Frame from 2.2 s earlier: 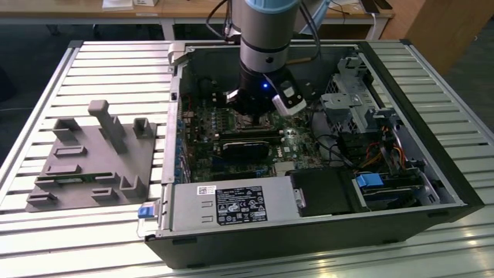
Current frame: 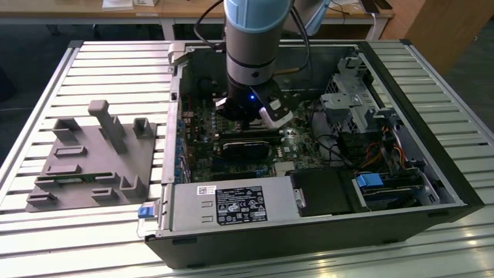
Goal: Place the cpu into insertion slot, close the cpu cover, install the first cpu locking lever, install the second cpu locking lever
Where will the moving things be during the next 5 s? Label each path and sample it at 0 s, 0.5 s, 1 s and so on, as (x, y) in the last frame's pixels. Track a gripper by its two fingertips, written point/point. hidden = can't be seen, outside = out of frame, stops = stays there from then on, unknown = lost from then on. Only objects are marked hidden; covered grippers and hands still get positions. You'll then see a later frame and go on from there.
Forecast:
gripper: (246, 131)/(245, 131) (242, 132)/(242, 132) (240, 134)/(240, 134) (240, 136)/(240, 136) (239, 136)/(239, 136) (238, 135)/(238, 135) stops

